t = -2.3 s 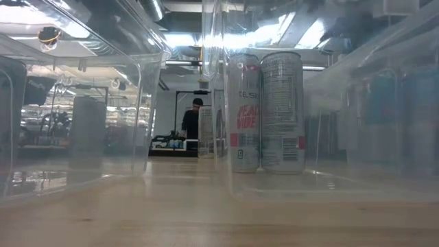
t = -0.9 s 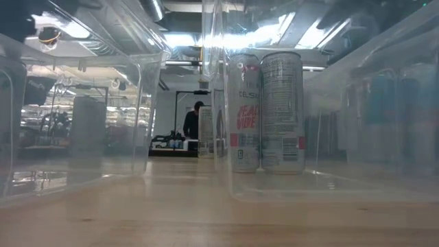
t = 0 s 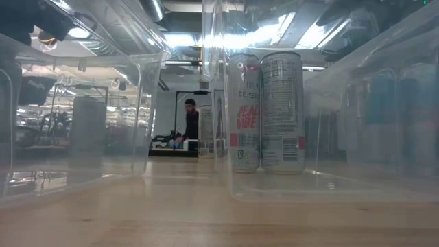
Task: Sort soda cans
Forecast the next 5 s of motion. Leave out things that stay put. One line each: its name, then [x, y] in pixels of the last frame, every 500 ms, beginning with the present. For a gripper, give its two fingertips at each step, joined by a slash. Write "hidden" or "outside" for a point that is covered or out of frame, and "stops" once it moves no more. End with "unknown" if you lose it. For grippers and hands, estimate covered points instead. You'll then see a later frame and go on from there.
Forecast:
white Celsius can: [2, 113] [74, 61] [142, 32] [208, 19] [268, 16] [284, 59] [291, 95] [291, 99] [291, 103] stops
left gripper: [0, 89]/[19, 82] [56, 48]/[84, 36] outside outside outside [251, 39]/[279, 27] [252, 65]/[280, 54] outside outside outside outside

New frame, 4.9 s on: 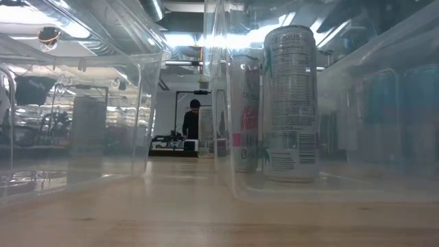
clear plastic bin: [75, 99] [75, 99] [75, 99] [75, 99] [75, 99] [75, 99] [75, 99] [75, 99] [75, 99] [81, 99] [91, 99]

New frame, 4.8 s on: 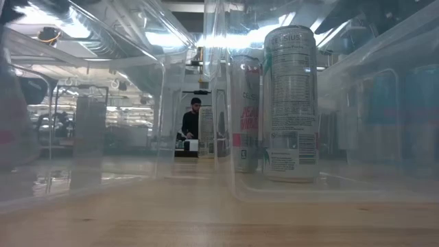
white Celsius can: [291, 104] [291, 104] [291, 104] [291, 104] [295, 103] [299, 102] [307, 102] [314, 103] [317, 98] [322, 84] [278, 151]
white Celsius can: [10, 113] [70, 97] [117, 56] [168, 10] [201, 7] [230, 15] [237, 21] [235, 33] [233, 39] [219, 54] [219, 58]
white Celsius can: [245, 114] [245, 114] [245, 114] [245, 114] [243, 114] [241, 114] [241, 114] [239, 114] [236, 114] [231, 114] [229, 113]
clear plastic bin: [331, 96] [331, 96] [331, 96] [331, 96] [330, 96] [328, 96] [328, 96] [323, 97] [313, 98] [277, 100] [252, 101]
clear plastic bin: [90, 99] [92, 99] [93, 99] [93, 99] [93, 99] [93, 99] [93, 99] [91, 99] [88, 99] [77, 99] [71, 99]
left gripper: [0, 86]/[15, 79] [53, 84]/[79, 76] [96, 47]/[123, 36] outside outside outside outside outside [200, 15]/[223, 2] [182, 26]/[210, 12] [177, 31]/[205, 14]

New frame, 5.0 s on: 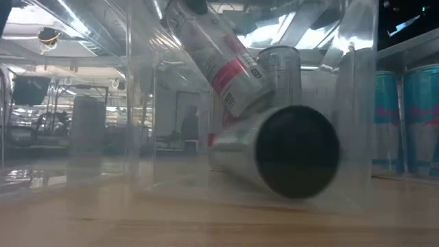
white Celsius can: [278, 151] [268, 152] [268, 152] [268, 152] [268, 152] [268, 152] [268, 152] [268, 152] [268, 152] [260, 151] [248, 151]
white Celsius can: [219, 58] [209, 24] [207, 11] [171, 63] [164, 112] [152, 119] [146, 123] stops
clear plastic bin: [252, 101] [247, 101] [247, 101] [247, 101] [247, 101] [247, 101] [247, 101] [247, 101] [247, 101] [239, 101] [225, 102]
left gripper: [177, 31]/[205, 14] outside outside [152, 48]/[181, 41] [150, 90]/[178, 85] [137, 92]/[170, 89] [129, 74]/[168, 71] outside [237, 31]/[278, 34] [234, 48]/[277, 48] [231, 76]/[276, 72]

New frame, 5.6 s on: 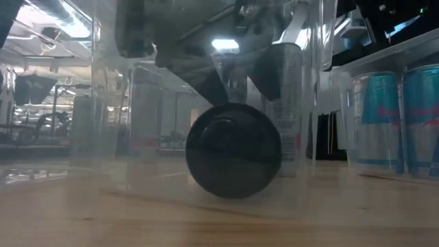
white Celsius can: [233, 151] [238, 152] [251, 153] [271, 153] [282, 152] [291, 137] [289, 106] [283, 98] hidden hidden hidden
white Celsius can: [282, 110] [282, 110] [285, 110] [292, 110] [294, 110] [291, 110] [286, 111] stops
clear plastic bin: [209, 103] [204, 103] [206, 103] [217, 104] [226, 104] [237, 104] [244, 103] [242, 103] [246, 103] [250, 103] [250, 103]
left gripper: [226, 110]/[274, 100] [213, 127]/[264, 115] [212, 138]/[264, 125] [224, 148]/[278, 132] [231, 169]/[290, 149] [247, 170]/[302, 148] [259, 141]/[305, 120] [257, 131]/[298, 110] outside outside outside

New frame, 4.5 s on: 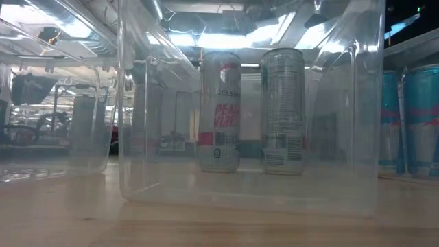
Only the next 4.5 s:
white Celsius can: hidden hidden hidden [212, 4] [209, 10] [186, 19] [169, 27] [164, 33] stops
clear plastic bin: [250, 103] [250, 103] [250, 103] [250, 103] [250, 103] [242, 102] [238, 102] stops
right gripper: outside outside outside outside outside outside outside [244, 29]/[288, 34] [238, 32]/[283, 39] [235, 34]/[279, 43]

